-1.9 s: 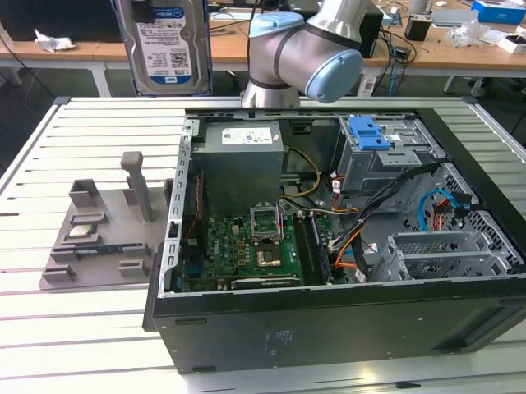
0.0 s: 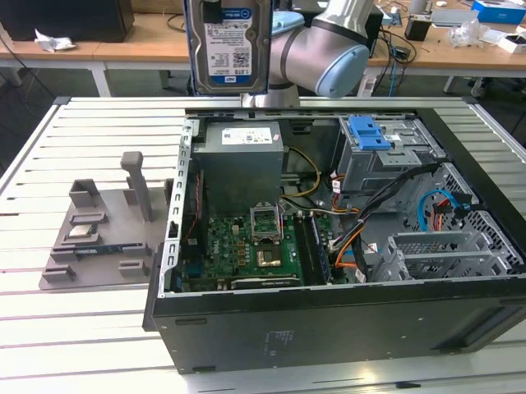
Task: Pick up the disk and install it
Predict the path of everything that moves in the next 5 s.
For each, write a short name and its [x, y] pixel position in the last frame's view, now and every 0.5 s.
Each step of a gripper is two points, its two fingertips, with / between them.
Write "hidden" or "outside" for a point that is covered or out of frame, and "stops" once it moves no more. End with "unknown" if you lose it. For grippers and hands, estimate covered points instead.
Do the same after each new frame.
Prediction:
hard disk in blue caddy: [228, 33] [242, 33] [256, 33] [270, 33] [282, 33] [294, 34] [306, 34] [319, 34] [329, 34] [340, 34] [350, 34]
gripper: [216, 14]/[216, 22] [233, 14]/[234, 22] [246, 14]/[247, 22] [259, 15]/[261, 23] [271, 15]/[274, 23] [282, 15]/[286, 23] [293, 16]/[297, 23] [306, 16]/[310, 24] [318, 16]/[323, 24] [329, 16]/[334, 24] [337, 17]/[343, 25]

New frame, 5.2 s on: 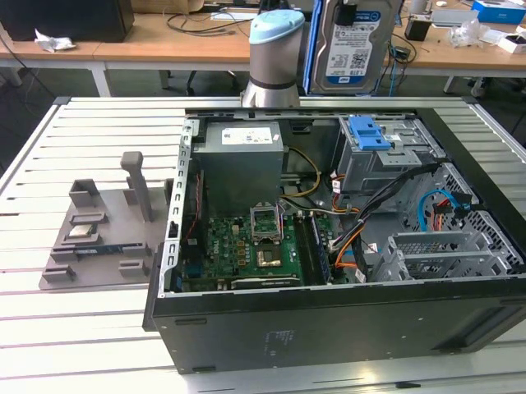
hard disk in blue caddy: [354, 34] [363, 34] [368, 34] [369, 36] [371, 37] [373, 40] [376, 43] [378, 46] [381, 49] [385, 54] [390, 60]
gripper: [342, 17]/[348, 25] [351, 17]/[357, 25] [356, 17]/[362, 25] [356, 17]/[362, 25] [358, 20]/[364, 28] [362, 25]/[369, 34] [363, 27]/[370, 35] [365, 29]/[372, 38] [367, 31]/[374, 40] [369, 35]/[377, 45] [374, 41]/[382, 50]

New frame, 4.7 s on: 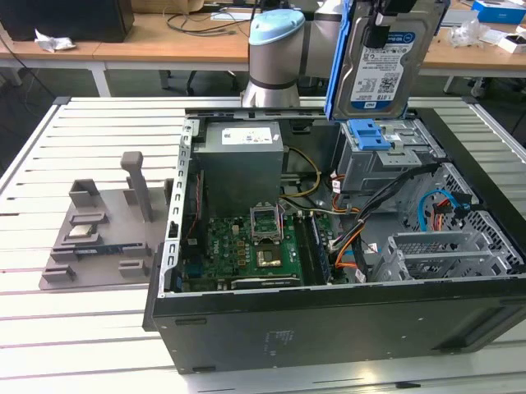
hard disk in blue caddy: [387, 56] [391, 63] [396, 71] [402, 79] [407, 85] [415, 95] [423, 105] [433, 118] [445, 134] [456, 152] [456, 149]
gripper: [371, 38]/[379, 47] [376, 43]/[384, 53] [383, 53]/[392, 64] [388, 59]/[397, 71] [392, 65]/[402, 77] [398, 74]/[409, 87] [408, 87]/[420, 101] [416, 98]/[429, 113] [429, 115]/[444, 133] [439, 130]/[455, 149] [436, 125]/[451, 145]

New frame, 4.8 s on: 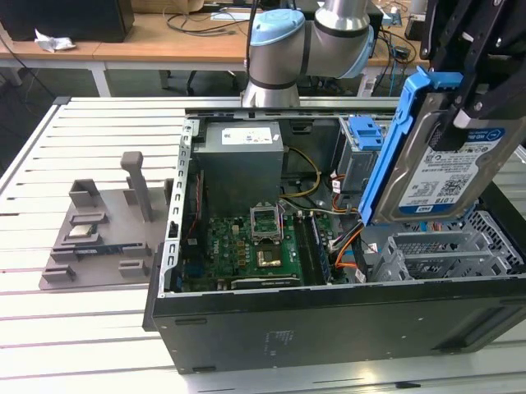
hard disk in blue caddy: [454, 149] [460, 148] [466, 150] [473, 156] [479, 162] [484, 170] [489, 180] [489, 186] stops
gripper: [437, 127]/[453, 147] [437, 124]/[452, 144] [452, 128]/[467, 148] [460, 134]/[475, 154] [459, 140]/[474, 160] [473, 147]/[488, 167] [479, 158]/[494, 179] [475, 166]/[489, 187] stops

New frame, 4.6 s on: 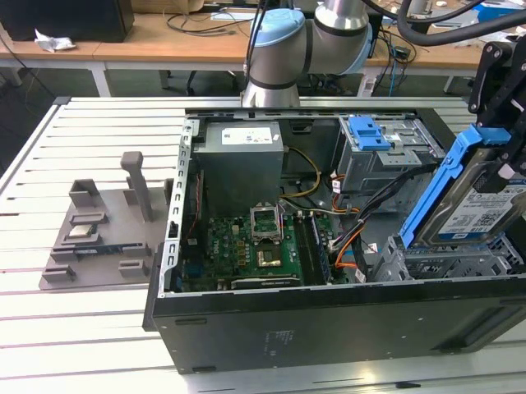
hard disk in blue caddy: [490, 188] [488, 188] [486, 189] [485, 189] [482, 191] [477, 198] [473, 205] [469, 210] [465, 216] [460, 222] [457, 228]
gripper: [477, 167]/[491, 187] [477, 167]/[491, 187] [476, 168]/[491, 188] [473, 167]/[487, 187] [468, 170]/[482, 190] [466, 175]/[479, 194] [460, 183]/[473, 203] [456, 189]/[468, 208] [453, 194]/[465, 213] [449, 200]/[460, 219] [445, 205]/[456, 224]

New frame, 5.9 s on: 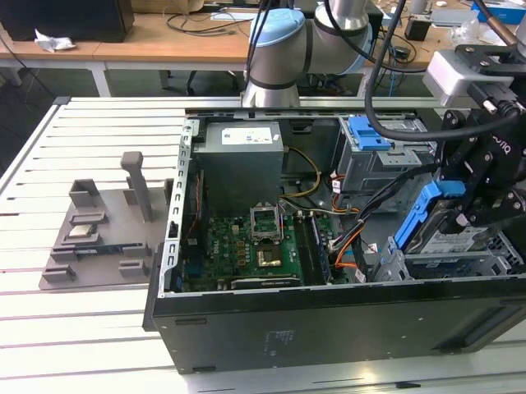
hard disk in blue caddy: [454, 231] [444, 245] [434, 258] [426, 269] stops
gripper: [443, 209]/[453, 228] [441, 206]/[455, 230] [444, 211]/[452, 226] [447, 218]/[448, 219] [447, 218]/[448, 219] [453, 217]/[453, 218] [477, 208]/[478, 209] [478, 206]/[478, 207] [483, 200]/[483, 200] [479, 198]/[479, 198] [474, 193]/[474, 193]

